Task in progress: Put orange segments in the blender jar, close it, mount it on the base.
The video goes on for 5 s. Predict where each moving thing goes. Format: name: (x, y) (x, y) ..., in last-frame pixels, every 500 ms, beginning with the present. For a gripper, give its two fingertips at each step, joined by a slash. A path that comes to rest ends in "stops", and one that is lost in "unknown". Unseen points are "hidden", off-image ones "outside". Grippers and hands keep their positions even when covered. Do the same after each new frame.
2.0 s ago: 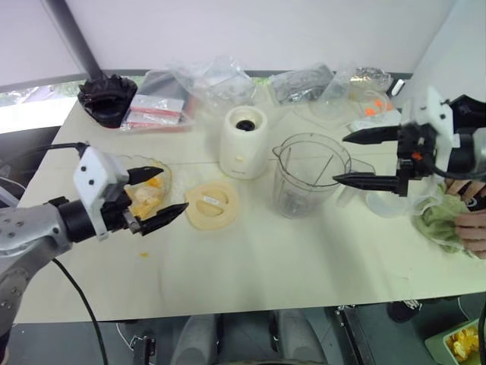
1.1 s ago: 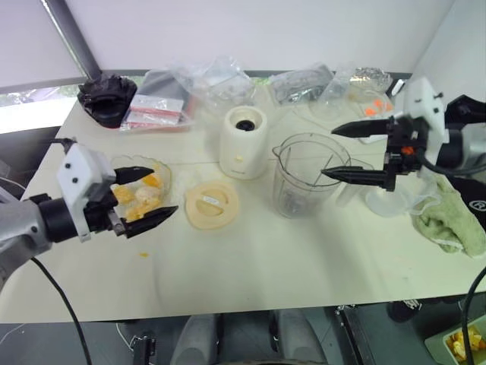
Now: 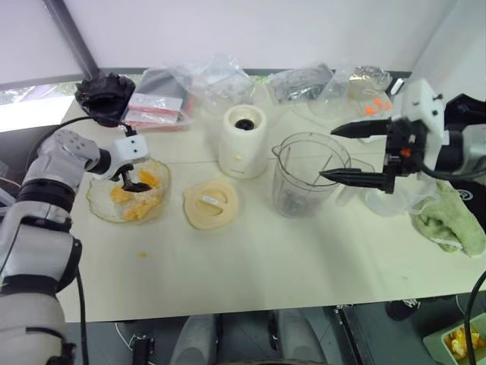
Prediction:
orange segments: (151, 180) (151, 180) (151, 180) (151, 178) (145, 167) (169, 118) (258, 87) (313, 150) (297, 202) stops
left gripper: (137, 165)/(152, 188) (147, 169)/(159, 190) (150, 170)/(161, 190) (153, 173)/(156, 177) (146, 160)/(149, 164) (169, 110)/(173, 116) (259, 77)/(264, 83) (332, 114)/(334, 132) (318, 107)/(321, 144) (281, 105)/(290, 140) (257, 156)/(269, 188)
right gripper: (330, 133)/(319, 173) (330, 132)/(319, 172) (329, 132)/(319, 172) (330, 134)/(318, 173) (330, 134)/(318, 174) (332, 136)/(319, 177) (354, 144)/(333, 184) (388, 156)/(355, 195) (400, 168)/(363, 203) (419, 181)/(388, 206) (457, 194)/(442, 201)

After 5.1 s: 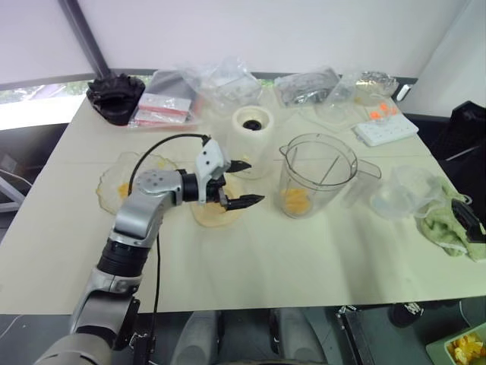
translucent plastic measuring cup: (404, 192) (404, 192) (404, 192) (401, 191) (398, 189) (398, 189) (401, 191) (398, 182) (404, 153) (408, 125) (392, 121)
left gripper: (252, 166)/(265, 197) (251, 160)/(266, 192) (248, 157)/(263, 189) (248, 155)/(263, 187) (248, 153)/(263, 185) (244, 151)/(260, 183) (245, 150)/(260, 182) (244, 148)/(260, 180) (243, 149)/(261, 179) (244, 152)/(262, 183) (246, 153)/(263, 185)
right gripper: (465, 196)/(453, 200) (471, 199)/(444, 204) (461, 198)/(431, 205) (456, 194)/(427, 201) (452, 192)/(423, 199) (446, 190)/(420, 196) (427, 195)/(418, 199) (424, 187)/(417, 191) (434, 157)/(427, 162) (444, 126)/(436, 131) (427, 114)/(421, 120)

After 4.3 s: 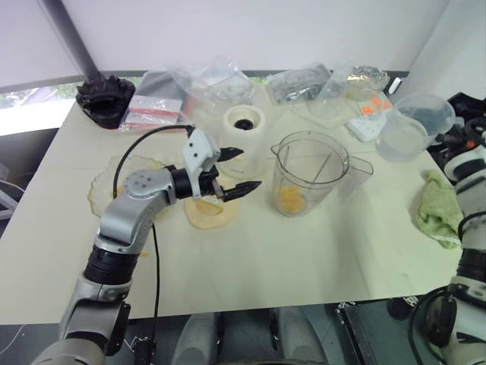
clear blender jar: (311, 174) (311, 174) (311, 174) (311, 174) (311, 174) (311, 174) (311, 174) (311, 174) (311, 174) (313, 175) (321, 176)
translucent plastic measuring cup: (415, 127) (398, 123) (382, 119) (376, 121) (385, 129) (403, 159) (406, 178) (405, 183) (406, 184) (408, 185) (414, 188)
left gripper: (244, 151)/(262, 182) (245, 153)/(263, 184) (246, 154)/(264, 186) (247, 154)/(264, 187) (246, 154)/(263, 187) (244, 156)/(261, 188) (243, 157)/(259, 190) (242, 159)/(258, 192) (229, 161)/(244, 193) (220, 175)/(221, 204) (218, 193)/(216, 209)
right gripper: (450, 131)/(443, 135) (434, 119)/(427, 124) (417, 107)/(411, 113) (413, 106)/(407, 112) (424, 115)/(418, 119) (432, 155)/(424, 159) (430, 178)/(422, 181) (447, 188)/(425, 193) (450, 201)/(414, 209) (412, 192)/(379, 210) (396, 181)/(362, 202)

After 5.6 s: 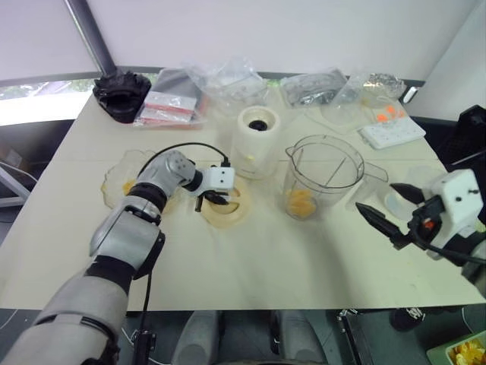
orange segments: (299, 202) (299, 202) (295, 202) (272, 205) (250, 206) (246, 205) (246, 205) (246, 205) (244, 206) (246, 208) (251, 210)
pale yellow blender lid: (225, 202) (229, 193) (236, 175) (259, 118) (283, 106) (264, 152) (261, 149) (255, 154) (250, 163) (252, 168) (256, 168)
clear blender jar: (321, 176) (321, 176) (317, 175) (285, 177) (258, 178) (254, 177) (254, 177) (254, 177) (251, 179) (252, 181) (257, 184)
translucent plastic measuring cup: (418, 191) (416, 189) (412, 187) (408, 185) (403, 182) (396, 180) (396, 180) (396, 180) (395, 181) (396, 183) (399, 188)
left gripper: (230, 197)/(229, 203) (233, 186)/(234, 195) (238, 166)/(241, 176) (258, 105)/(263, 120) (282, 92)/(288, 109) (267, 141)/(268, 154) (264, 139)/(266, 151) (257, 144)/(259, 156) (253, 152)/(254, 165) (255, 157)/(257, 169) (259, 158)/(263, 169)
right gripper: (390, 184)/(355, 202) (390, 187)/(352, 196) (372, 174)/(342, 179) (331, 173)/(316, 176) (301, 170)/(294, 173) (296, 170)/(289, 173) (295, 170)/(288, 172) (295, 170)/(288, 172) (291, 170)/(284, 172) (292, 173)/(285, 175) (296, 175)/(289, 177)

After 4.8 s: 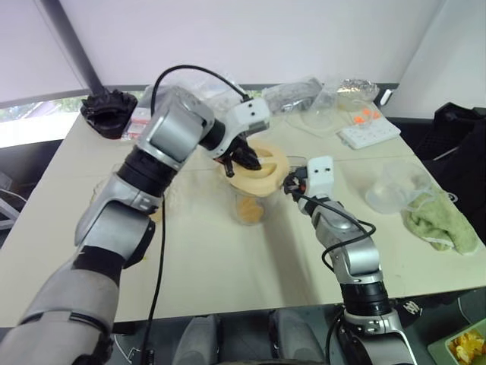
orange segments: (250, 210) (253, 211) (248, 209) (246, 207) (268, 181) (274, 124) (240, 106) (229, 112) (228, 116) stops
pale yellow blender lid: (255, 168) (258, 169) (252, 165) (250, 162) (284, 128) (297, 47) (251, 25) (234, 35) (229, 42) stops
clear blender jar: (256, 183) (259, 184) (254, 182) (252, 179) (281, 151) (289, 90) (248, 73) (235, 80) (232, 84) stops
left gripper: (258, 158)/(261, 169) (260, 158)/(266, 168) (256, 151)/(268, 168) (243, 118)/(254, 125) (196, 168)/(211, 175) (201, 193)/(217, 203) (203, 194)/(222, 203) (201, 193)/(221, 202) (199, 193)/(220, 200) stops
right gripper: (295, 175)/(288, 177) (298, 175)/(291, 177) (292, 172)/(286, 174) (294, 170)/(287, 172) (325, 142)/(318, 145) (338, 71)/(331, 75) (296, 49)/(289, 51) (279, 56)/(273, 59) (275, 62)/(269, 64) (282, 71)/(265, 83) (286, 79)/(264, 106)

